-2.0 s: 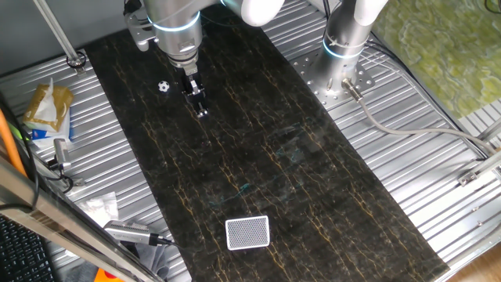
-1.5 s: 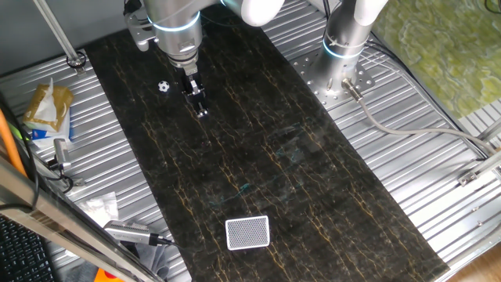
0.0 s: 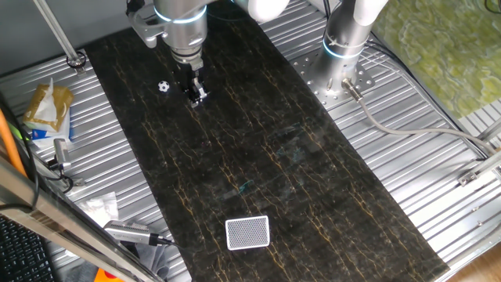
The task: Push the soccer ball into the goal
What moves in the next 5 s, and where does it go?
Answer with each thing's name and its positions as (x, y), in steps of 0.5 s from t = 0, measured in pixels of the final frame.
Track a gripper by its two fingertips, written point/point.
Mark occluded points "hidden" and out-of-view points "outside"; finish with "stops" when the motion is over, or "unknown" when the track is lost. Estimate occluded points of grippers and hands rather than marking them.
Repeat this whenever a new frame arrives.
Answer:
gripper: (193, 105)/(193, 105) (194, 104)/(194, 104) (193, 104)/(193, 104) (191, 104)/(191, 104) (185, 103)/(185, 103) (177, 101)/(177, 101) (171, 97)/(171, 97) (167, 95)/(167, 95) (163, 96)/(163, 96) stops

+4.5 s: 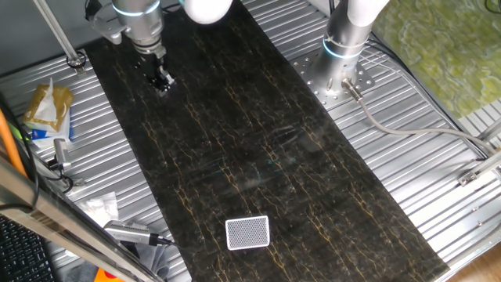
gripper: (162, 95)/(162, 95) (162, 94)/(162, 94) (162, 94)/(162, 94) (162, 94)/(162, 94) (162, 94)/(162, 94) (162, 94)/(162, 94) (160, 92)/(160, 92) (156, 84)/(156, 84) (151, 77)/(151, 77) (152, 75)/(149, 73) (156, 80)/(145, 72)

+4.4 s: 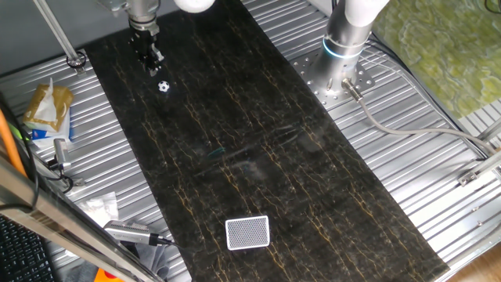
small black and white soccer ball: (164, 86) (164, 86) (164, 86) (164, 86) (164, 86) (164, 86) (164, 86) (169, 94) (177, 107) (185, 119) (194, 131)
gripper: (152, 75)/(149, 73) (156, 79)/(145, 71) (159, 83)/(142, 71) (161, 86)/(145, 74) (166, 88)/(151, 75) (171, 91)/(157, 78) (172, 96)/(159, 82) (173, 105)/(162, 91) (173, 122)/(165, 106) (171, 121)/(165, 108) (170, 117)/(162, 104)

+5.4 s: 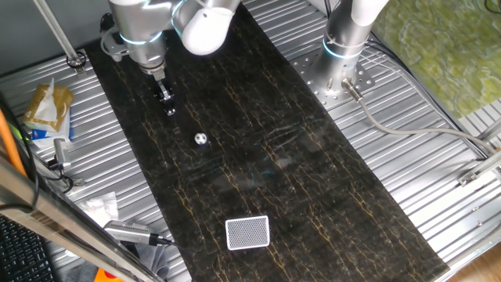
small black and white soccer ball: (200, 139) (208, 147) stops

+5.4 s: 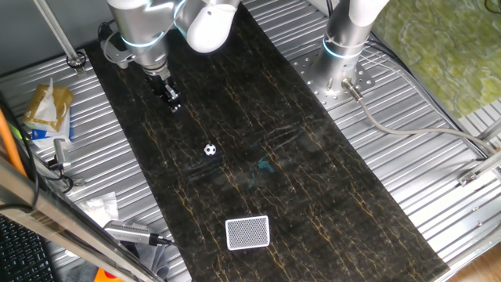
small black and white soccer ball: (210, 150) (210, 150) (210, 150) (210, 150) (210, 150) (210, 150) (210, 150) (214, 154) (218, 157) (221, 159) (222, 159)
gripper: (173, 110)/(166, 103) (173, 110)/(166, 103) (187, 125)/(180, 117) (200, 135)/(193, 126) (207, 139)/(201, 130) (211, 145)/(206, 137) (213, 152)/(208, 143) (212, 157)/(208, 149) (212, 158)/(208, 149) (211, 153)/(209, 149) (212, 152)/(210, 148)

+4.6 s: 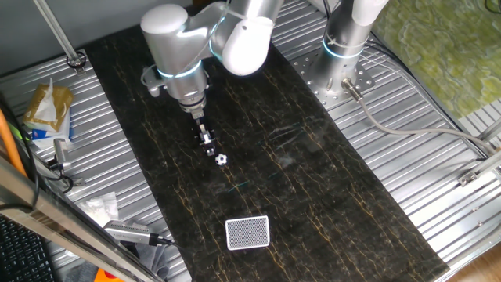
gripper: (211, 153)/(209, 149) (212, 152)/(209, 148) (212, 152)/(209, 147) (212, 151)/(209, 148) (212, 152)/(208, 148) (212, 151)/(209, 147) (213, 154)/(209, 150) (217, 154)/(213, 151) (222, 161)/(214, 153) (225, 162)/(217, 155) (227, 164)/(220, 157)

